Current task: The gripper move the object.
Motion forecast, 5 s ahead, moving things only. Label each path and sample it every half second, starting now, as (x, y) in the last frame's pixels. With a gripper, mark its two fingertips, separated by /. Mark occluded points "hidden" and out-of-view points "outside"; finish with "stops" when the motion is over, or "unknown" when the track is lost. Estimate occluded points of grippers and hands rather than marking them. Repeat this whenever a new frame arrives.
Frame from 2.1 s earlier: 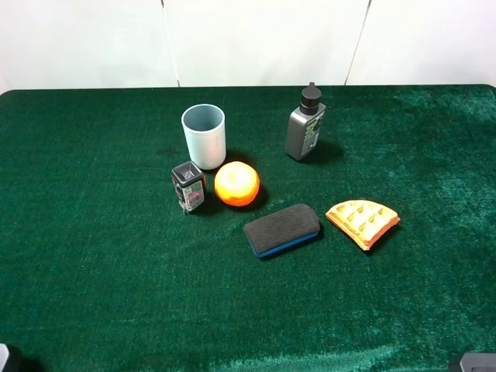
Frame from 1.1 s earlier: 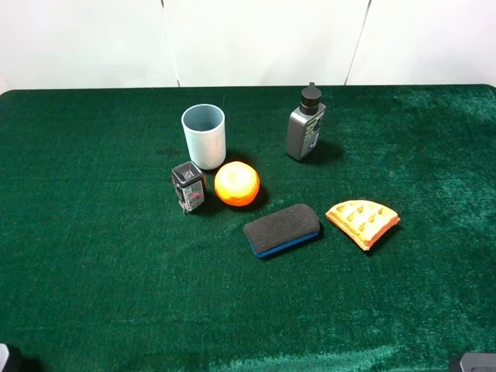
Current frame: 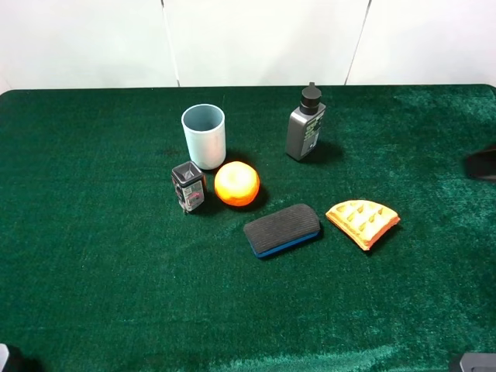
golden waffle wedge: (363, 222) (363, 222) (363, 222) (363, 222) (363, 222) (363, 222) (363, 222) (363, 222) (365, 220) (365, 218) (370, 209)
black robot gripper: (467, 172)/(466, 161) (409, 184)/(406, 173) (388, 201)/(382, 190) (354, 222)/(351, 213) (348, 225)/(349, 214) (343, 227)/(349, 213) (344, 236)/(364, 210) (346, 241)/(375, 205) (348, 237)/(373, 208) (348, 236)/(374, 205) (351, 229)/(379, 197)

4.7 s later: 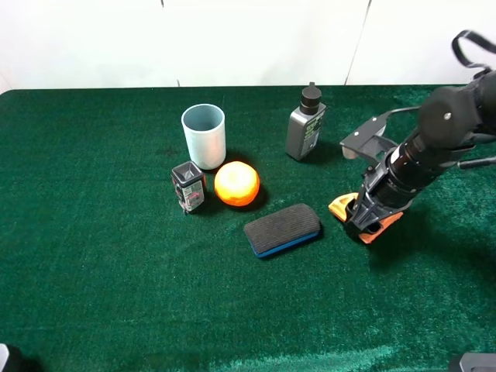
golden waffle wedge: (366, 215) (373, 203) (374, 166) (380, 136) (385, 115) (373, 115) (362, 122) (355, 128) (353, 130) (349, 136) (349, 136)
black robot gripper: (349, 234)/(374, 203) (353, 223)/(383, 191) (351, 185)/(391, 157) (352, 150)/(399, 131) (359, 125)/(405, 114) (347, 123)/(390, 116) (338, 130)/(379, 124) (333, 135)/(372, 130) (331, 135)/(372, 132) (328, 134)/(375, 133) (334, 127)/(383, 125)

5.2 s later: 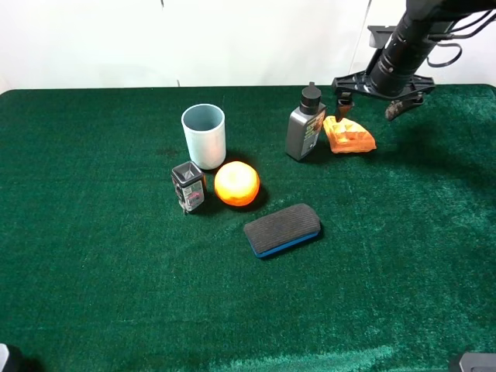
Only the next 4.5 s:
black robot gripper: (338, 122)/(387, 119) (355, 122)/(411, 117) (374, 126)/(436, 119) (390, 98)/(457, 97) (435, 79)/(494, 80) (479, 96)/(494, 99) outside outside outside outside

